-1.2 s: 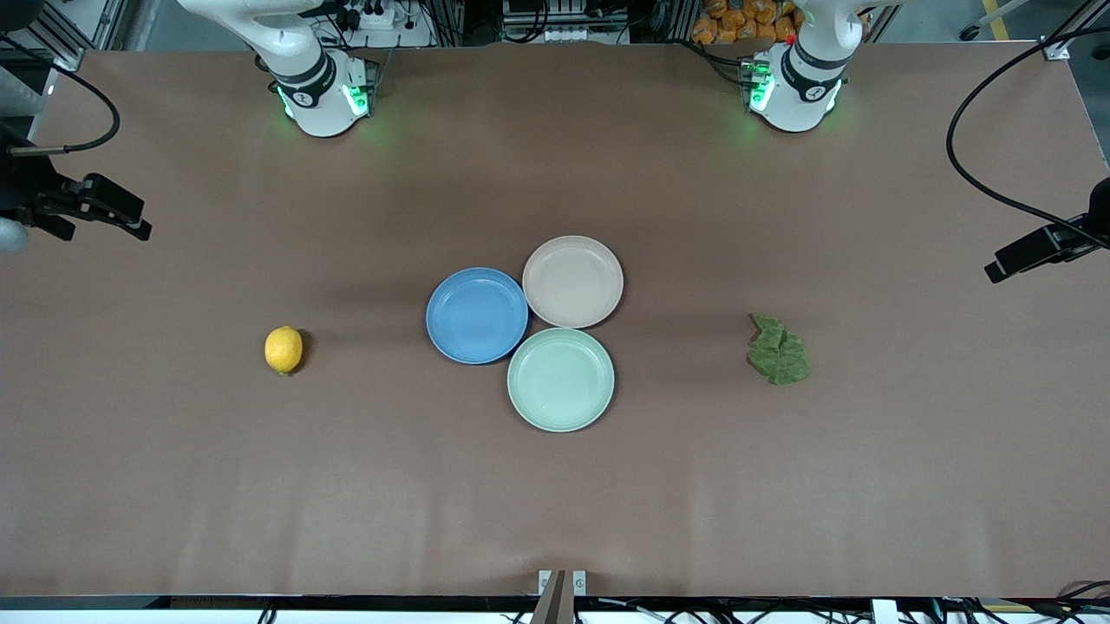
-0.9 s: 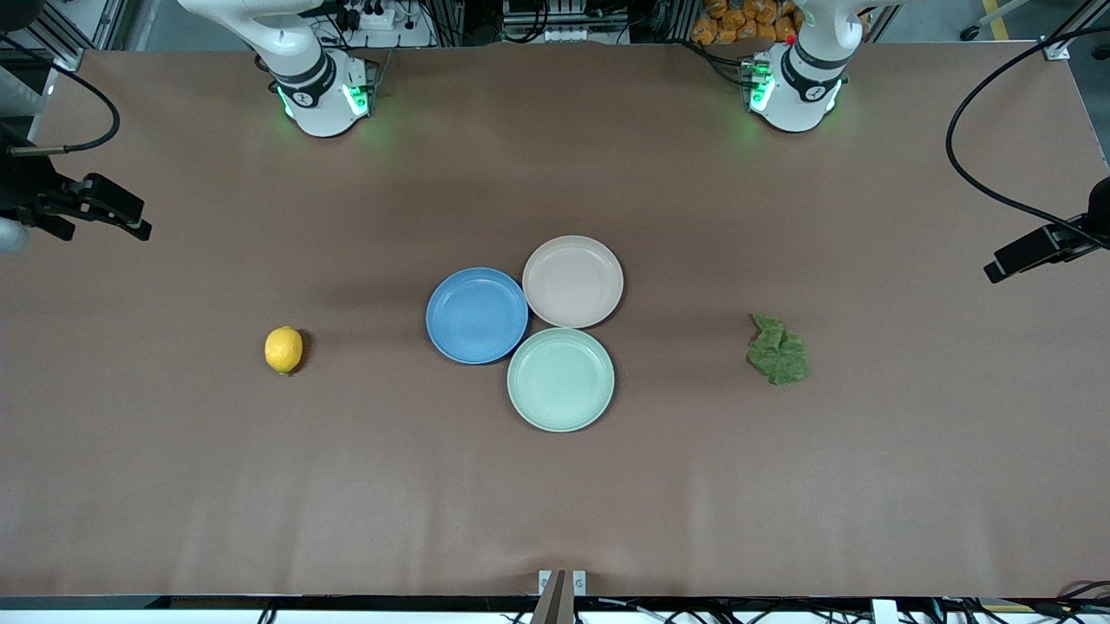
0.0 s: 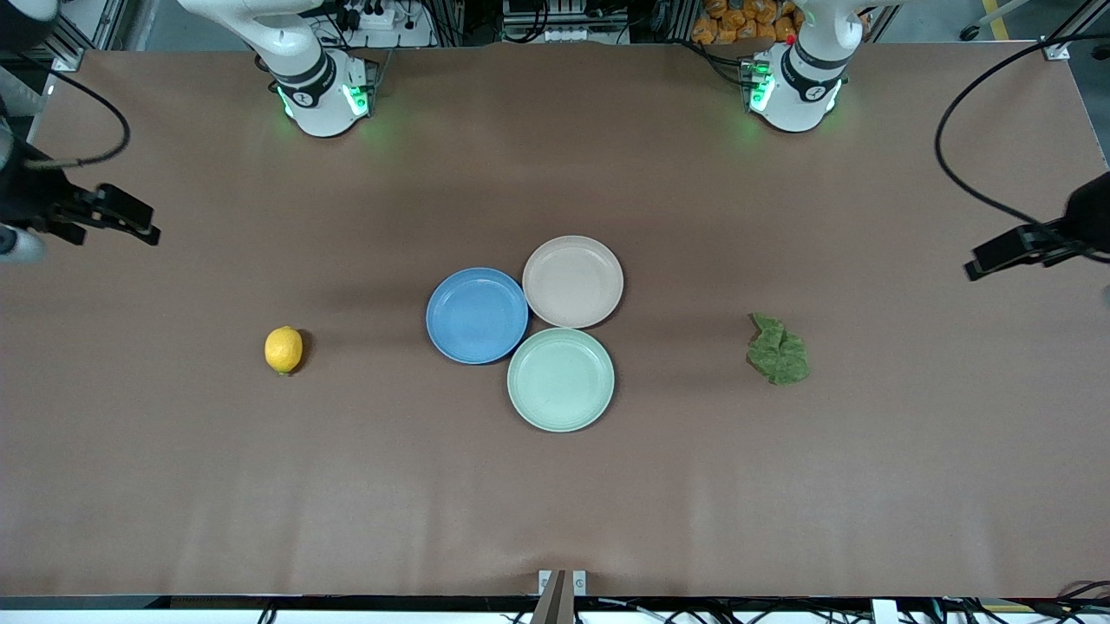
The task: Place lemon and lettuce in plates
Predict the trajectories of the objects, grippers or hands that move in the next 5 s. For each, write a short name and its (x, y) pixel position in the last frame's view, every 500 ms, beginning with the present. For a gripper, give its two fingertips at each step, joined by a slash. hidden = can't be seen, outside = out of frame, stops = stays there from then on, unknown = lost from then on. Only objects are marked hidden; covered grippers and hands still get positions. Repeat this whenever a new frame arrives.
yellow lemon: (283, 350) (283, 350) (283, 350) (283, 350) (305, 349) (380, 345) (466, 315) (493, 306) stops
green lettuce leaf: (779, 352) (779, 352) (779, 352) (779, 352) (778, 352) (775, 352) (770, 350) (758, 334) (688, 300) (644, 291) (600, 282)
robot's left gripper: (969, 275)/(1036, 261) (855, 312)/(913, 307) (774, 357)/(822, 354) (755, 360)/(799, 356) (754, 356)/(796, 351) (766, 356)/(783, 355) (774, 359)/(775, 358) (771, 341)/(772, 341) (682, 289)/(683, 288) (598, 271)/(600, 271) (581, 281)/(582, 280)
robot's right gripper: (88, 239)/(155, 239) (175, 295)/(230, 296) (224, 331)/(273, 333) (248, 350)/(292, 352) (277, 358)/(306, 360) (358, 350)/(388, 356) (450, 314)/(479, 322) (475, 306)/(502, 314) (450, 303)/(495, 318) (361, 297)/(418, 314) (178, 269)/(246, 282)

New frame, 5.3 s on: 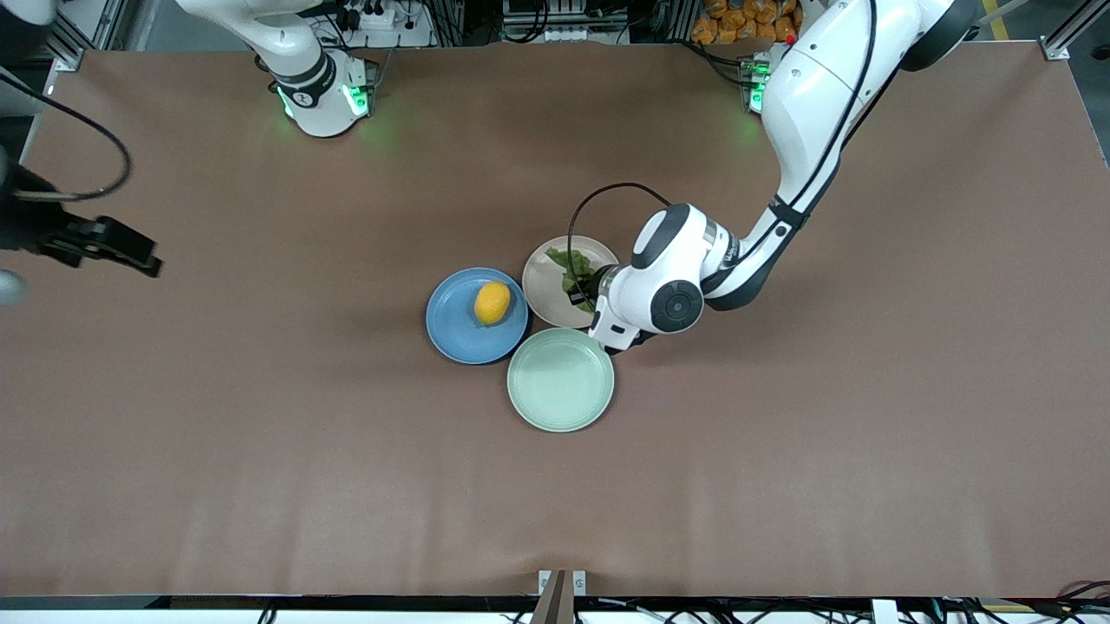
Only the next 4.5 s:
robot's left gripper: (584, 279)/(584, 279) (572, 281)/(594, 271) (610, 331)/(650, 308) (712, 379)/(757, 361) (826, 376)/(879, 369) (889, 324)/(951, 315) (961, 265)/(1028, 247) (974, 277)/(1041, 257) (974, 281)/(1040, 262) (975, 296)/(1038, 277)
robot's right gripper: (84, 260)/(156, 269) (40, 247)/(114, 250) (51, 225)/(124, 227) (49, 230)/(120, 233) (50, 235)/(121, 238) (58, 244)/(128, 247) (68, 253)/(136, 256) stops

